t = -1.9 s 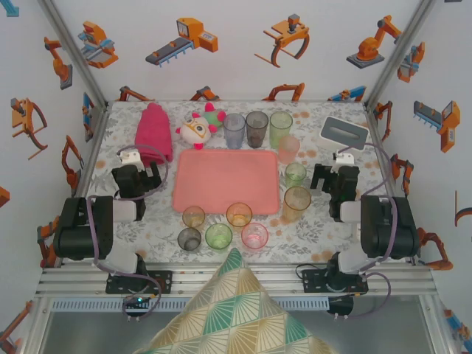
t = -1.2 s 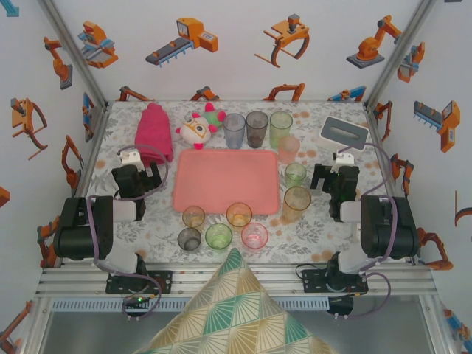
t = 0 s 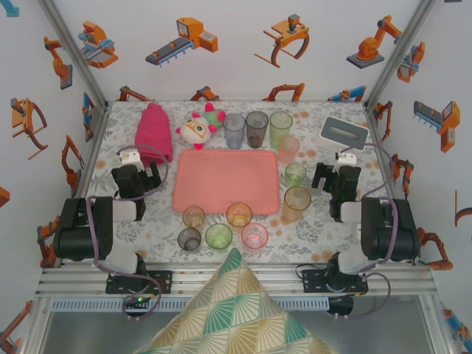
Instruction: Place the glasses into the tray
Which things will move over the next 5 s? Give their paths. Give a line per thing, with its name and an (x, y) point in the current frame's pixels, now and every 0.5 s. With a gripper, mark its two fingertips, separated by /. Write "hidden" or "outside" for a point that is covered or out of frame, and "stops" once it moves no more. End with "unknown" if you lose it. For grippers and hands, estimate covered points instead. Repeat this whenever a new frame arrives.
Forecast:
robot's left gripper: (130, 169)/(155, 165) (123, 162)/(150, 157) (115, 151)/(144, 149) (117, 150)/(147, 152) (120, 153)/(150, 157) (123, 155)/(152, 160) (126, 160)/(155, 164) (129, 165)/(157, 169) stops
robot's right gripper: (322, 167)/(346, 171) (338, 159)/(365, 167) (343, 142)/(369, 156) (334, 143)/(352, 153) (314, 180)/(334, 186) (307, 189)/(325, 193) (303, 188)/(320, 191) (304, 189)/(319, 192) (307, 190)/(317, 192) (311, 192)/(313, 192) (311, 192)/(314, 192)

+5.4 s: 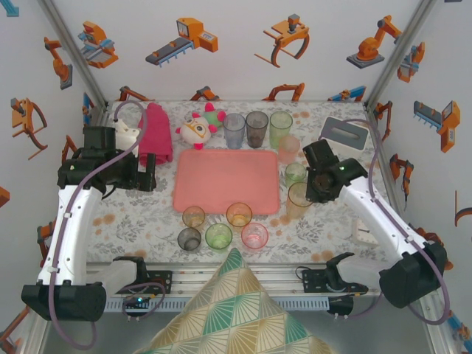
tall amber glass: (299, 200) (295, 178) (254, 156) (229, 167) (203, 178) (182, 187) (180, 189) stops
robot's left gripper: (128, 167)/(156, 171) (127, 167)/(156, 172) (124, 168)/(153, 171) (106, 163)/(138, 160) (105, 165)/(136, 159) (106, 164)/(137, 159) (107, 164)/(138, 159) (107, 164)/(137, 159) (106, 163)/(137, 159) (104, 162)/(136, 160) (113, 158)/(143, 159)
robot's right gripper: (314, 188)/(317, 188) (310, 166)/(313, 166) (268, 141)/(270, 141) (217, 149)/(219, 148) (196, 167)/(198, 166) (188, 171)/(190, 170) (187, 172)/(189, 171) (183, 170)/(190, 167) (181, 169)/(190, 165) (182, 155)/(192, 150) (241, 110)/(255, 107)

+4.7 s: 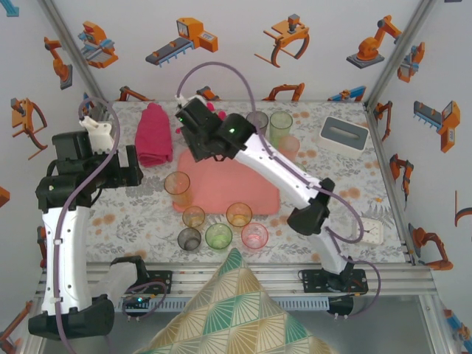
tall green glass: (280, 129) (280, 129) (280, 129) (280, 129) (280, 129) (280, 129) (281, 128) (282, 126) (283, 125) (289, 119) (300, 107)
robot's left gripper: (108, 162)/(139, 161) (120, 156)/(149, 159) (132, 155)/(159, 161) (135, 155)/(162, 160) (134, 156)/(161, 160) (135, 155)/(162, 159) (135, 155)/(162, 159) (136, 156)/(163, 160) (137, 156)/(163, 160) (135, 156)/(162, 160) (133, 155)/(160, 159)
robot's right gripper: (194, 140)/(207, 134) (262, 106)/(277, 104) (300, 97)/(313, 98) (297, 105)/(308, 107) (294, 107)/(304, 108) (294, 107)/(303, 108) (294, 109)/(302, 110) (295, 111)/(299, 111) (296, 112)/(298, 112) (301, 105)/(303, 105) (315, 88)/(318, 88)

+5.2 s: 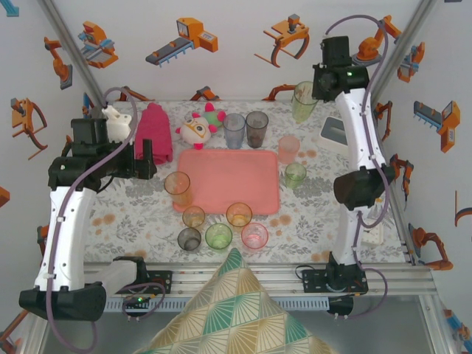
tall green glass: (305, 101) (264, 122) (223, 143) (196, 155) (190, 155) (188, 160) (187, 162) (186, 164) (185, 167) stops
robot's left gripper: (127, 153)/(156, 156) (118, 151)/(149, 152) (111, 152)/(143, 153) (113, 153)/(144, 153) (114, 155)/(145, 155) (116, 155)/(146, 155) stops
robot's right gripper: (320, 84)/(323, 84) (281, 97)/(283, 96) (222, 123)/(225, 122) (203, 134)/(205, 133) (197, 136)/(199, 135) (195, 141)/(197, 141) (193, 142)/(195, 142) (192, 145)/(194, 145) (192, 148)/(195, 148) (187, 149)/(194, 147) (186, 149)/(194, 146)

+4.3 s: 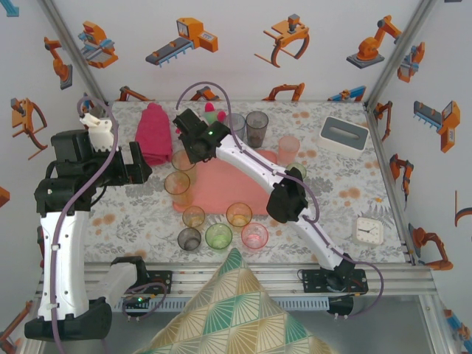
robot's left gripper: (118, 157)/(147, 156) (118, 157)/(147, 156) (117, 157)/(147, 156) (117, 157)/(147, 156) (136, 157)/(163, 163) (142, 157)/(167, 165) (147, 158)/(171, 166) stops
robot's right gripper: (190, 149)/(195, 147) (186, 149)/(194, 146) (185, 148)/(194, 145) (183, 137)/(193, 133) (228, 102)/(241, 99) (266, 96)/(279, 96) (270, 102)/(281, 102) (267, 105)/(278, 105) (266, 107)/(276, 107) (270, 112)/(279, 112) (270, 114)/(278, 114)

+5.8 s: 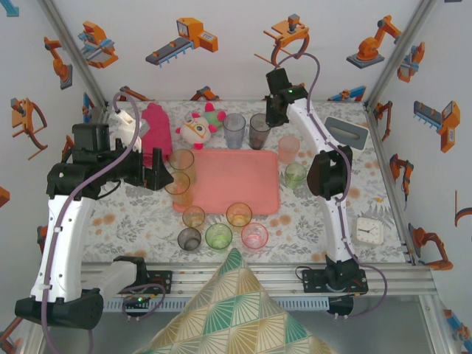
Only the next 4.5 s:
tall dark grey glass: (260, 131) (264, 122) (269, 112) (263, 110) (237, 120) (211, 131) (204, 128) (202, 136) (201, 140) (201, 144)
robot's left gripper: (149, 158)/(173, 165) (148, 157)/(172, 164) (144, 155)/(169, 162) (141, 154)/(167, 161) (139, 154)/(165, 159) stops
robot's right gripper: (274, 115)/(275, 115) (277, 110)/(277, 110) (284, 100)/(284, 100) (288, 90)/(288, 90) (250, 100)/(250, 100) (222, 111)/(223, 111) (216, 110)/(216, 110) (214, 118)/(214, 118) (213, 121)/(214, 120) (212, 126)/(213, 126)

